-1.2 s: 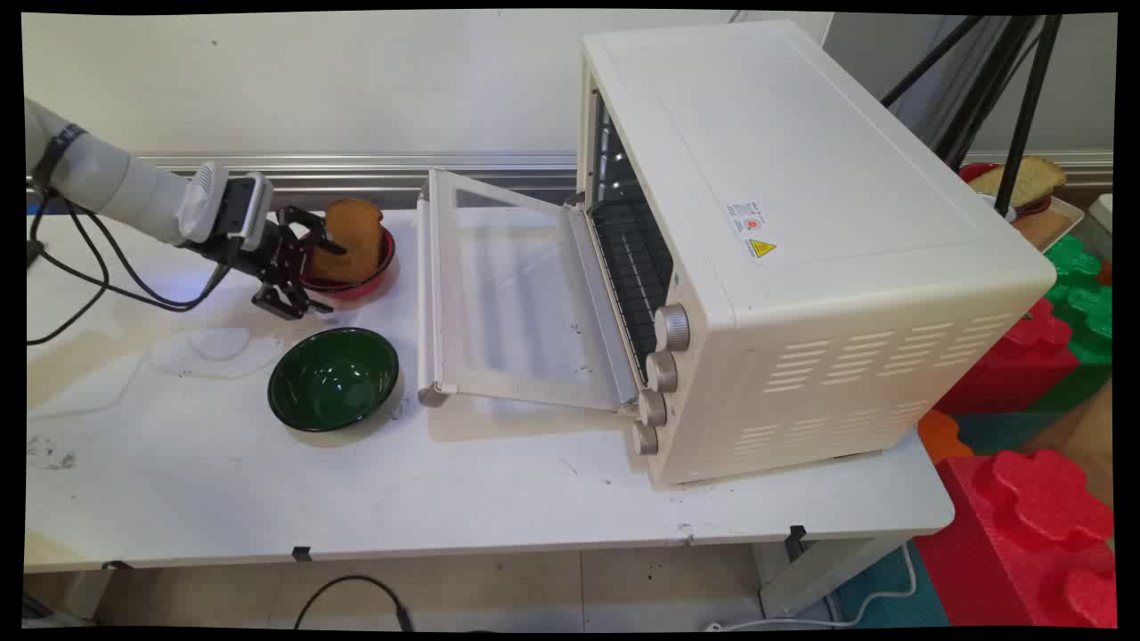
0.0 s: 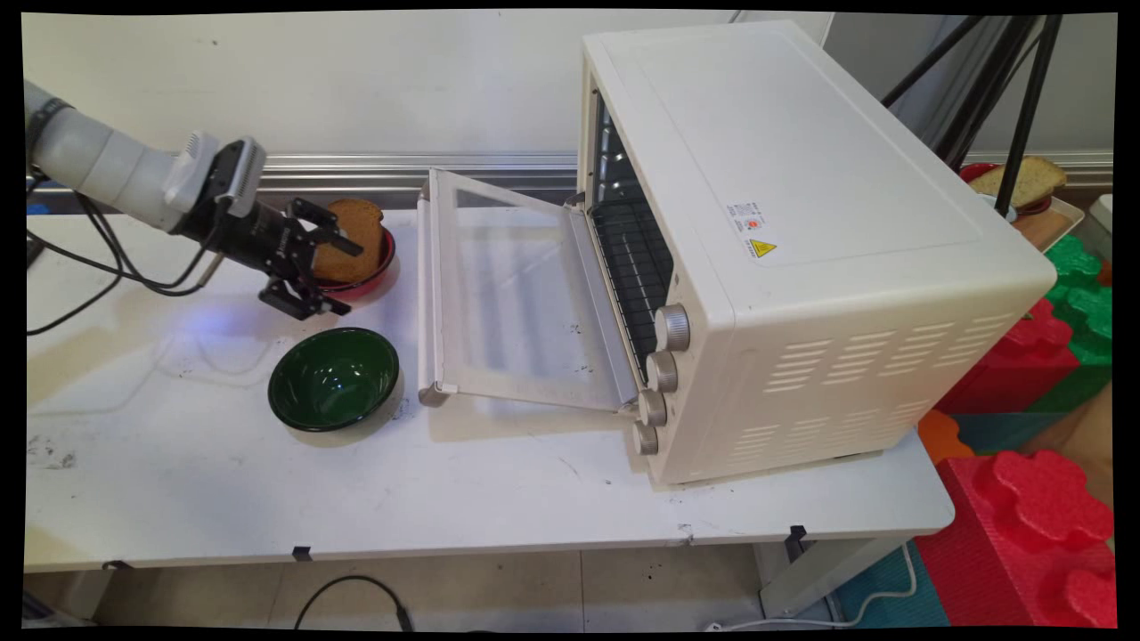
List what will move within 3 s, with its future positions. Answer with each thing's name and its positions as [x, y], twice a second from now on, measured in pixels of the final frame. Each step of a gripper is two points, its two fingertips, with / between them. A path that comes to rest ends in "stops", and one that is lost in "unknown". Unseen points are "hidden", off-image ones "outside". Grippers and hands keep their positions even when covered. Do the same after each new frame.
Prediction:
white oven door with glass window: [515, 294] [515, 294] [515, 294] [515, 294] [519, 284] [533, 265] [566, 245]
black robot gripper: [362, 251]/[349, 310] [394, 270]/[385, 319] [422, 290]/[419, 324] [431, 299]/[429, 307] [437, 279]/[436, 286] [463, 245]/[461, 252] [507, 206]/[505, 215]

